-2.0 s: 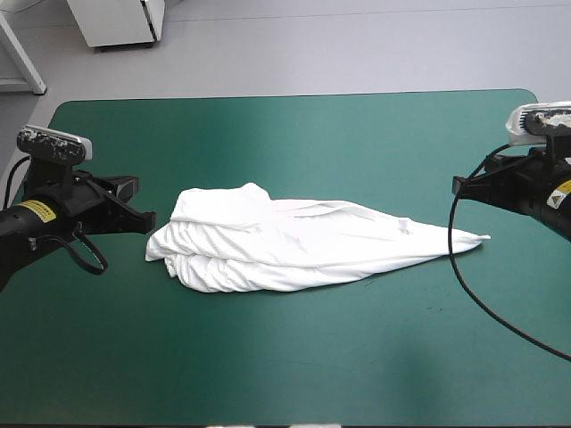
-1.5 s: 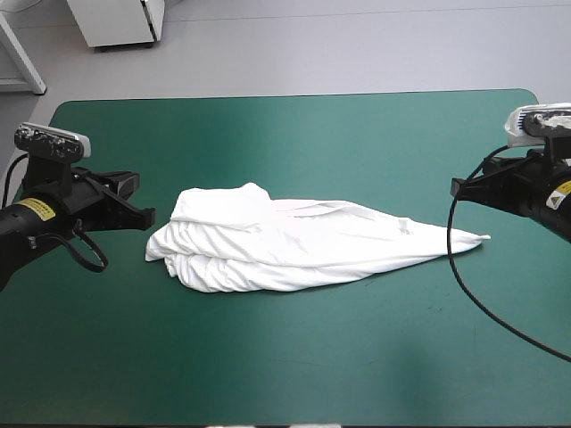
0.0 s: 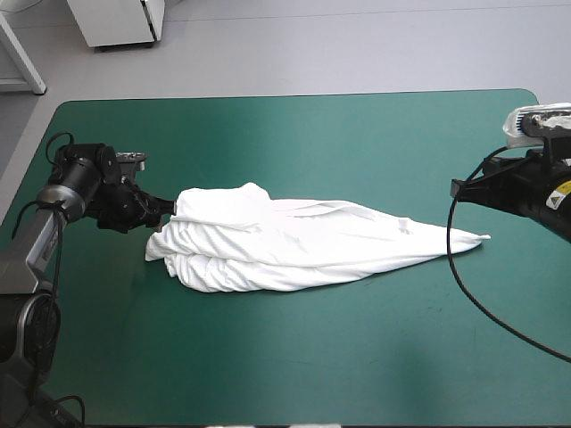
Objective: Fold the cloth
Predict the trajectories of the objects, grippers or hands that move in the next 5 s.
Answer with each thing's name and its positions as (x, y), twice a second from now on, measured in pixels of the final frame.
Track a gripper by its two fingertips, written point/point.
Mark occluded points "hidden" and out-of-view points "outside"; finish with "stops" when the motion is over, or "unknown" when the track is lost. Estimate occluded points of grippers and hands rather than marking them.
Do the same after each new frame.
white T-shirt: (290, 241) (290, 241) (290, 241) (290, 241) (290, 241) (290, 241) (291, 239) (285, 216) (273, 156) (276, 230) (291, 250)
left gripper: (158, 217)/(160, 233) (160, 237)/(167, 250) (164, 244)/(167, 250) (164, 244)/(167, 250) (164, 244)/(167, 250) (164, 244)/(167, 250) (156, 233)/(160, 238) (132, 140)/(135, 145) (90, 25)/(93, 33) (117, 51)/(120, 59) (167, 123)/(170, 129)
right gripper: (487, 161)/(484, 169) (490, 170)/(484, 179) (499, 207)/(483, 221) (490, 223)/(469, 232) (479, 233)/(461, 239) (465, 238)/(458, 243) (465, 239)/(461, 244) (483, 148)/(479, 154) (514, 35)/(509, 42) (506, 46)/(502, 53) (452, 118)/(448, 123)

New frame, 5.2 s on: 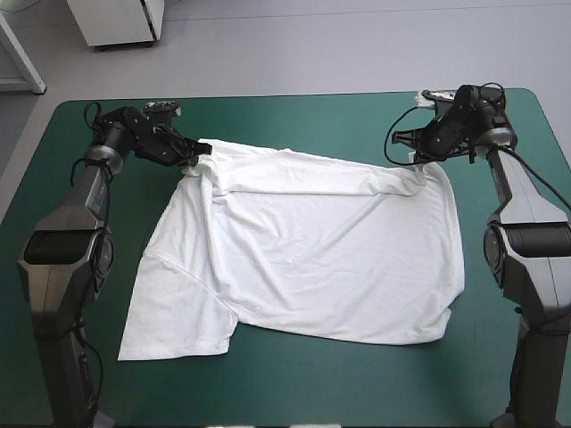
white T-shirt: (299, 251) (299, 251) (299, 251) (299, 251) (299, 251) (299, 251) (299, 251) (298, 250) (282, 240) (243, 217) (223, 207)
left gripper: (192, 161)/(194, 166) (196, 150)/(206, 168) (178, 115)/(190, 137) (152, 105)/(163, 128) (138, 164)/(151, 189) (145, 212)/(162, 230) (148, 240)/(166, 249) (149, 246)/(155, 251) (126, 220)/(129, 224) (90, 161)/(94, 164) (90, 140)/(100, 147)
right gripper: (422, 159)/(418, 163) (431, 156)/(408, 165) (442, 123)/(422, 137) (459, 102)/(444, 126) (477, 129)/(464, 160) (477, 133)/(464, 164) (478, 133)/(466, 164) (482, 133)/(468, 164) stops

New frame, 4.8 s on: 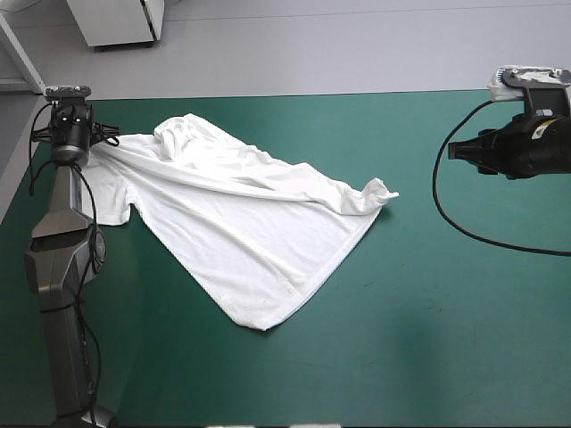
left gripper: (90, 142)/(94, 145) (89, 137)/(110, 149) (100, 43)/(116, 62) (166, 101)/(184, 123) (207, 231)/(225, 243) (225, 294)/(240, 300) (234, 305)/(245, 310) (243, 317)/(249, 320) stops
right gripper: (485, 133)/(473, 165) (485, 133)/(473, 165) (492, 134)/(478, 167) (495, 134)/(482, 169) (495, 135)/(481, 169) (482, 145)/(468, 175) (462, 161)/(446, 185) (441, 177)/(425, 194) (408, 185)/(388, 196) (389, 194)/(375, 202) (376, 205)/(371, 210)

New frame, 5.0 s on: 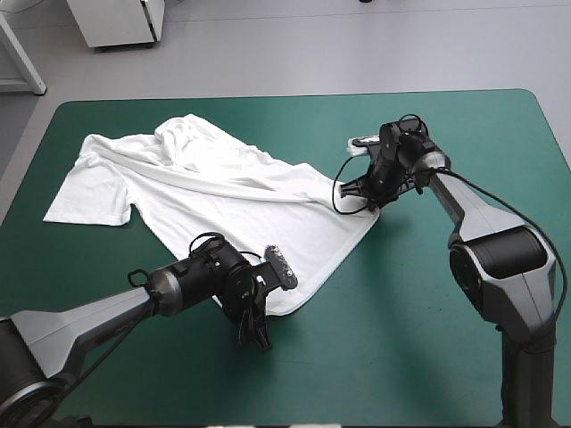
white T-shirt: (223, 207) (227, 168) (260, 133) (305, 142) (296, 211) (297, 242) (297, 258) stops
left gripper: (246, 321)/(251, 324) (185, 170)/(190, 174) (147, 78)/(153, 84) outside (183, 4)/(188, 8) (198, 72)/(202, 75) (223, 125)/(226, 129) (225, 126)/(236, 136) (219, 102)/(235, 120) (163, 79)/(182, 96) (116, 141)/(143, 157)
right gripper: (376, 206)/(371, 210) (386, 119)/(381, 124) (392, 66)/(387, 72) outside (408, 21)/(403, 28) (400, 81)/(396, 86) (390, 132)/(387, 136) (393, 132)/(378, 140) (397, 103)/(382, 118) (426, 78)/(409, 102) (430, 125)/(416, 154)

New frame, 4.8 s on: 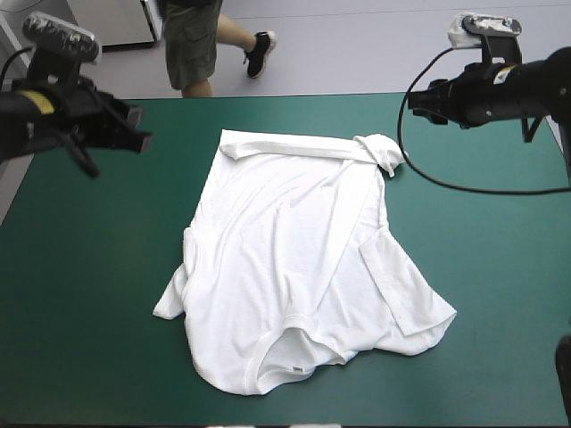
white T-shirt: (297, 259) (297, 259) (297, 259) (297, 259) (297, 259) (297, 259) (297, 259) (297, 259) (306, 236) (316, 209) (319, 188)
left gripper: (112, 100)/(139, 116) (122, 210)/(151, 225) (147, 293)/(170, 304) (160, 296)/(182, 309) (168, 306)/(173, 310) (168, 306)/(173, 310) (169, 306)/(173, 309) (169, 306)/(173, 309) (182, 252)/(186, 256) (197, 189)/(201, 194) (205, 154)/(210, 160)
right gripper: (438, 85)/(420, 113) (418, 188)/(409, 218) (433, 193)/(425, 226) (433, 193)/(425, 226) (439, 192)/(432, 225) (434, 218)/(427, 247) (447, 287)/(427, 303) (446, 318)/(424, 327) (443, 258)/(427, 266) (440, 184)/(431, 191) (438, 143)/(434, 149)

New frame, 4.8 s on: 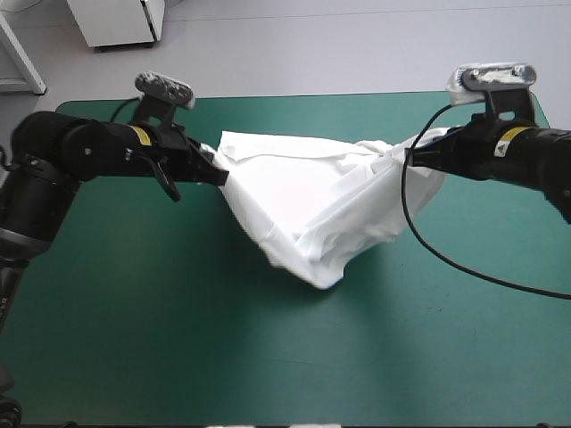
white T-shirt: (321, 194) (317, 179) (313, 163) (309, 214) (312, 233) stops
left gripper: (205, 154)/(210, 160) outside outside (156, 23)/(162, 28) (214, 116)/(219, 120) (220, 135)/(234, 145) (207, 132)/(225, 148) (192, 165)/(210, 182) (177, 219)/(197, 234) (163, 273)/(184, 286) (168, 299)/(183, 307)
right gripper: (438, 143)/(434, 149) outside outside outside (408, 136)/(403, 141) (413, 140)/(397, 147) (427, 123)/(408, 134) (438, 121)/(420, 138) (447, 132)/(430, 154) (456, 143)/(440, 170) (461, 154)/(445, 182)

